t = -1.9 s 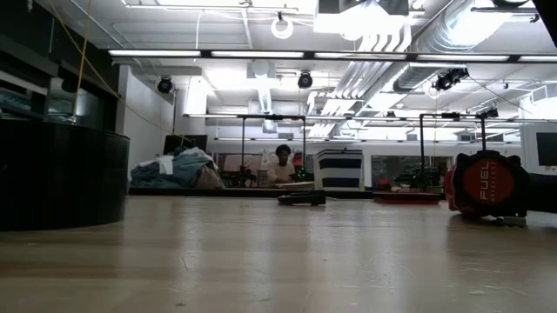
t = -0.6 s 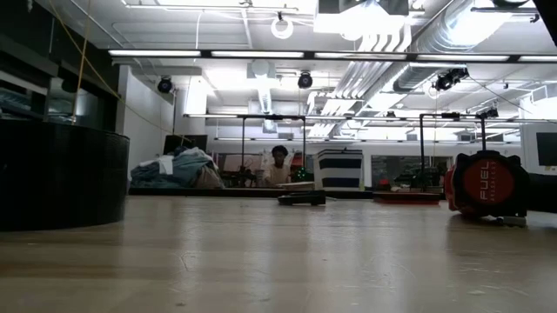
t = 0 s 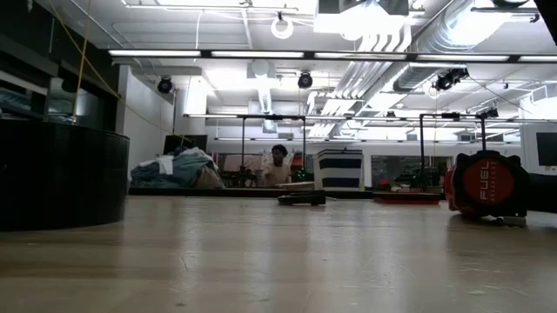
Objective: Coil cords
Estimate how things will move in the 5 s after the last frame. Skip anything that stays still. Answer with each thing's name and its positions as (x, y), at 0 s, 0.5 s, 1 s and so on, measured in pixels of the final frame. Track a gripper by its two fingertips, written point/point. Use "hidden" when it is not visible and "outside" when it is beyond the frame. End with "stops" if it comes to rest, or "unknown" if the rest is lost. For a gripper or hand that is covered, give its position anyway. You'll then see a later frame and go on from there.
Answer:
white coiled cord: hidden hidden hidden hidden hidden hidden hidden hidden hidden (182, 114) (191, 152)
robot's left gripper: outside outside outside outside outside outside outside outside outside (174, 84)/(174, 84) (185, 122)/(185, 122)
robot's right gripper: outside outside outside outside outside outside outside outside outside outside (326, 67)/(326, 67)

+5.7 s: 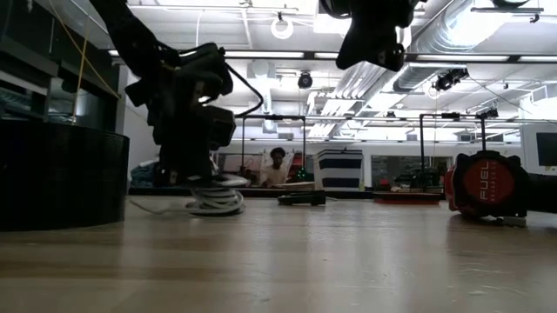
white coiled cord: (206, 195) (204, 197) (204, 197) (198, 198) stops
robot's left gripper: (203, 175)/(205, 171) (205, 188)/(213, 175) (206, 187)/(214, 172) (209, 174)/(216, 162) (185, 176)/(189, 169) (133, 140)/(128, 134) (188, 85)/(188, 85) (172, 104)/(172, 104) (143, 158)/(143, 158) (113, 163)/(113, 162) (99, 160)/(99, 159)
robot's right gripper: (343, 72)/(343, 72) (342, 72)/(342, 72) (341, 71)/(341, 71) (340, 71)/(340, 71) (339, 72)/(339, 72) (348, 83)/(348, 83) (374, 73)/(374, 73) (365, 89)/(365, 89) (362, 95)/(362, 95) (378, 77)/(378, 77) (390, 88)/(390, 88)

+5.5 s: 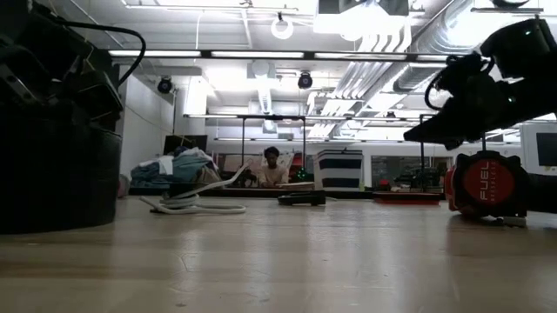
robot's left gripper: (99, 160)/(99, 159) (100, 160)/(99, 159) (100, 160)/(99, 159) (100, 159)/(100, 158) (99, 159)/(99, 159) (97, 111)/(97, 111) (128, 58)/(127, 58) (132, 59)/(132, 58) stops
robot's right gripper: (400, 135)/(400, 135) (415, 154)/(415, 154) (436, 106)/(436, 106) (438, 80)/(438, 80) (438, 85)/(438, 85) stops

